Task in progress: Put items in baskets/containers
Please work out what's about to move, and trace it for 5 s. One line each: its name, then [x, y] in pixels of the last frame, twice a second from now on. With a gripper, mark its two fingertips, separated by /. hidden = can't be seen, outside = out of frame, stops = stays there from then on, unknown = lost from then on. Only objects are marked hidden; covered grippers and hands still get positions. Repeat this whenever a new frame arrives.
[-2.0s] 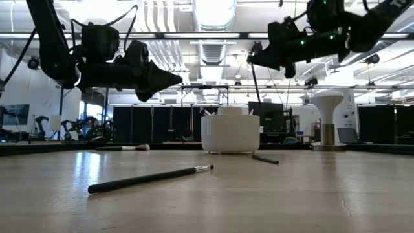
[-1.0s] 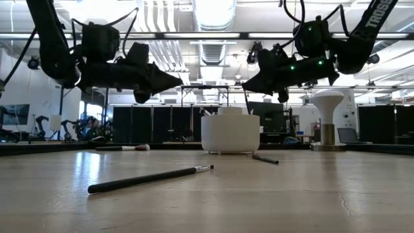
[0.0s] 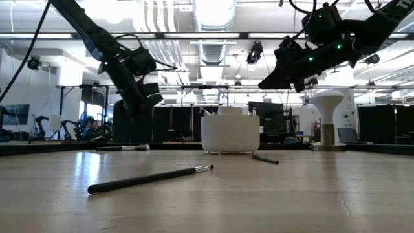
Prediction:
large fluffy powder brush: [123, 148] [123, 148] [123, 148] [129, 148] [161, 149] [193, 150] stops
robot's left gripper: [149, 127]/[150, 127] [128, 137]/[131, 136] [127, 146]/[129, 147] [126, 152]/[127, 152] [142, 126]/[143, 126] [163, 104]/[164, 104] [171, 119]/[173, 117] [181, 139]/[188, 136] [181, 147]/[189, 145] [171, 154]/[179, 153] [157, 167]/[158, 167]

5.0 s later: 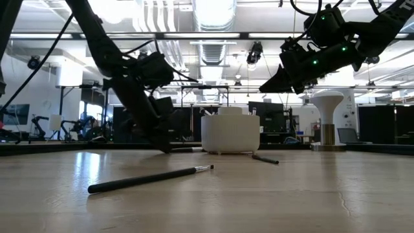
large fluffy powder brush: [194, 150] [212, 150] [213, 150] [213, 150] [213, 150] [214, 150] [210, 150] [206, 150] [202, 150] stops
robot's left gripper: [157, 167]/[158, 167] [148, 151]/[148, 151] [185, 133]/[189, 131] [189, 144]/[194, 142] [193, 146]/[197, 145] [196, 148]/[200, 147] [195, 153]/[199, 153] [180, 149]/[180, 149] [151, 141]/[151, 141] [182, 125]/[184, 123] [191, 142]/[193, 141]

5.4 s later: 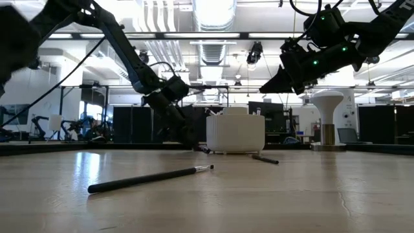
large fluffy powder brush: [201, 150] [197, 150] [189, 150] [183, 150] [179, 150] [177, 150] [174, 150] [173, 136] [173, 119] [175, 102] [181, 92]
robot's left gripper: [193, 146]/[195, 145] [193, 150]/[194, 149] [167, 149]/[167, 149] [147, 128]/[148, 127] [173, 129]/[174, 128] [168, 144]/[169, 145] [160, 154]/[160, 155] [143, 148]/[143, 148] [145, 120]/[145, 119] [160, 98]/[160, 96] [162, 91]/[163, 89]
robot's right gripper: [260, 91]/[261, 92] [260, 91]/[261, 92] [260, 91]/[261, 92] [260, 91]/[261, 92] [260, 91]/[260, 91] [260, 91]/[260, 91] [259, 91]/[260, 91] [259, 90]/[260, 91] [249, 73]/[250, 75] [217, 80]/[217, 81] [198, 102]/[197, 97]

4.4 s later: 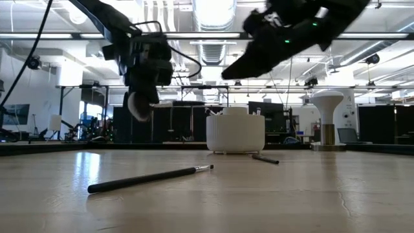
large fluffy powder brush: [173, 105] [180, 92] [185, 90] [197, 79] [217, 38] [199, 24] [192, 24] [190, 30] [193, 38] [195, 45] [196, 44]
robot's left gripper: [155, 104]/[155, 102] [162, 91]/[162, 89] [163, 90]/[164, 87] [166, 79]/[167, 71] [181, 48]/[180, 40] [195, 35]/[194, 28] [198, 29]/[197, 22] [197, 29]/[197, 23] [197, 41]/[197, 39] [202, 43]/[202, 40] [202, 43]/[202, 40]
robot's right gripper: [224, 75]/[224, 77] [199, 95]/[198, 90] [200, 105]/[200, 105] [217, 100]/[217, 100] [224, 64]/[224, 65] [200, 50]/[200, 50] [196, 48]/[196, 49] [191, 53]/[191, 53] [206, 58]/[209, 64] [197, 51]/[201, 56] [197, 49]/[198, 50]

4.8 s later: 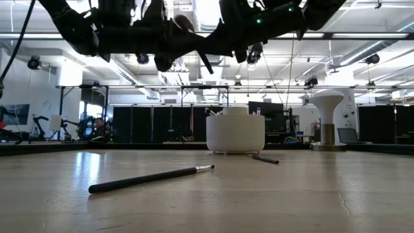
large fluffy powder brush: [195, 45] [196, 44] [197, 43] [224, 57] [250, 70] [250, 80] [236, 83] [229, 89] [221, 113] [220, 118] [220, 118]
robot's left gripper: [202, 43]/[202, 41] [203, 41]/[203, 39] [203, 42]/[203, 39] [199, 44]/[199, 36] [196, 47]/[196, 39] [197, 51]/[197, 43] [197, 52]/[197, 44] [197, 52]/[197, 44] [197, 53]/[197, 45] [195, 64]/[196, 57] [181, 75]/[181, 75]
robot's right gripper: [197, 49]/[198, 50] [197, 50]/[199, 53] [198, 51]/[198, 52] [218, 64]/[219, 65] [255, 79]/[256, 80] [249, 90]/[250, 91] [234, 91]/[235, 91] [227, 101]/[228, 101] [228, 105]/[229, 105] [235, 96]/[235, 96] [267, 105]/[268, 105]

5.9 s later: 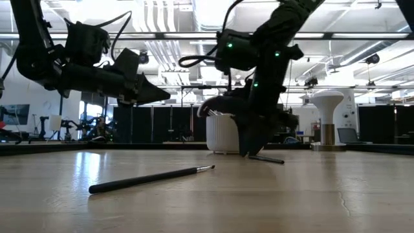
thin black eye brush: [265, 159] [273, 157] [250, 122] [237, 114] [224, 105] [214, 100] [218, 111] [221, 127] stops
robot's left gripper: [169, 96]/[169, 96] [169, 96]/[169, 96] [168, 96]/[168, 96] [168, 93]/[168, 93] [170, 91]/[170, 91] [170, 92]/[170, 92] [170, 92]/[170, 92] [170, 92]/[170, 92] [168, 88]/[168, 88] [156, 101]/[156, 101] [52, 123]/[52, 123]
robot's right gripper: [244, 156]/[251, 156] [244, 156]/[244, 156] [228, 111]/[228, 111] [210, 53]/[210, 53] [210, 69]/[210, 69] [210, 84]/[210, 84] [212, 91]/[212, 91] [213, 95]/[215, 97] [236, 86]/[237, 86] [272, 79]/[272, 79] [285, 67]/[285, 67]

